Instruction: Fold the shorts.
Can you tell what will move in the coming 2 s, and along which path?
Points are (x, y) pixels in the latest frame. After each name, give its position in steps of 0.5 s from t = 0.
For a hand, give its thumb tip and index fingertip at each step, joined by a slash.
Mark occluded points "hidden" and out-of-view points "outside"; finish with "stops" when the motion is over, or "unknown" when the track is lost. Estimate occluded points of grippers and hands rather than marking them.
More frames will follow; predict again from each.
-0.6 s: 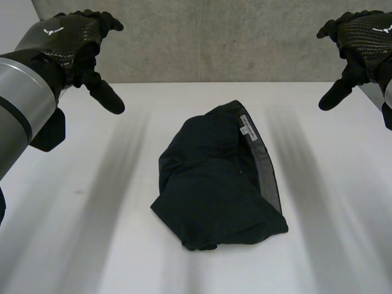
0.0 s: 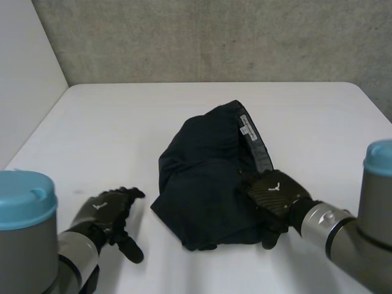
dark shorts: (218, 183) (221, 173) (208, 135) (190, 144) (174, 194)
left robot hand: (139, 259)/(143, 196) (174, 229)/(180, 185) (162, 134)/(167, 107) (141, 116)/(144, 90) (127, 170)/(132, 140)
right robot hand: (268, 246)/(241, 187) (262, 218)/(245, 190) (269, 151)/(258, 125) (263, 133)/(253, 110) (245, 168)/(230, 148)

